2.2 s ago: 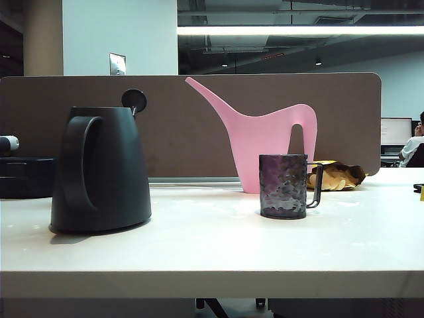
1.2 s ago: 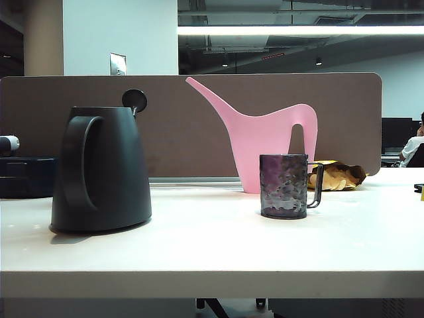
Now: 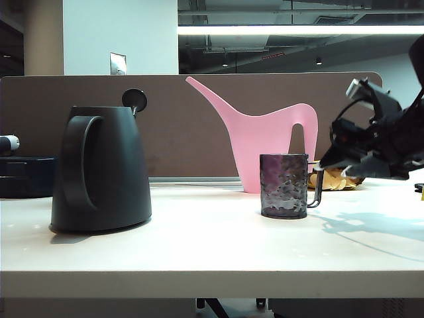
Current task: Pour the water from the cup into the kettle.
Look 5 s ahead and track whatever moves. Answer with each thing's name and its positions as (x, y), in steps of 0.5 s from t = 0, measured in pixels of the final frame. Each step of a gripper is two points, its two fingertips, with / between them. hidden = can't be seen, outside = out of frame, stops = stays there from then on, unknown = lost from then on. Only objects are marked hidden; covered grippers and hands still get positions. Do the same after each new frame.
textured translucent grey cup: (286, 186) (286, 186) (291, 178) (296, 154) (292, 91) (263, 42) (216, 33) (178, 45) (159, 68) (147, 74) (142, 76)
robot's right gripper: (320, 165)/(346, 174) (311, 174)/(334, 182) (318, 188)/(319, 189) (317, 164)/(318, 164) (322, 112)/(323, 112) (286, 52)/(287, 53) (244, 39)/(246, 39) (198, 42)/(199, 41) (182, 57)/(183, 56) (169, 52)/(170, 50) (155, 62)/(155, 60)

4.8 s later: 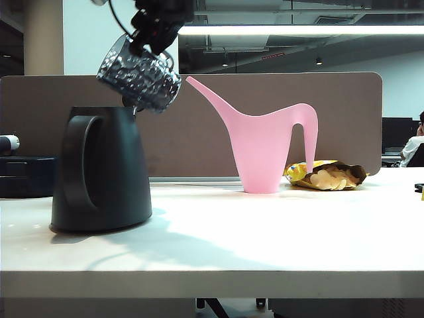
textured translucent grey cup: (140, 73) (144, 81) (146, 81) (142, 80) (138, 79) (132, 78) (132, 78) (134, 76) (136, 72) (162, 46) (204, 30)
robot's right gripper: (157, 55)/(158, 54) (156, 62)/(157, 60) (152, 59)/(152, 58) (144, 59)/(144, 57) (138, 54)/(138, 52) (134, 52)/(134, 50) (134, 51)/(134, 50) (134, 50)/(135, 48) (137, 46)/(137, 44) (171, 12)/(172, 11) (228, 12)/(230, 11)

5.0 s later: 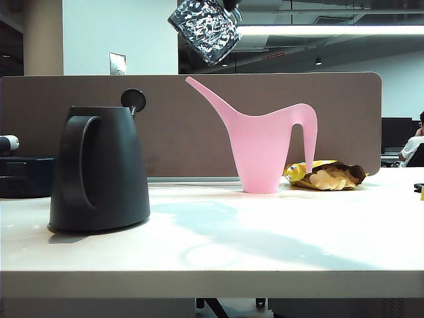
textured translucent grey cup: (206, 29) (229, 74) (241, 122) (248, 148) (253, 165) (259, 181) (260, 185) stops
robot's right gripper: (229, 13)/(231, 13) (261, 73)/(263, 73) (263, 127)/(264, 127) (281, 156)/(282, 156) (281, 181)/(282, 181) (282, 195)/(291, 195) (290, 191)/(297, 191) (307, 175)/(311, 175) (342, 120)/(344, 120) (411, 62)/(412, 62) outside

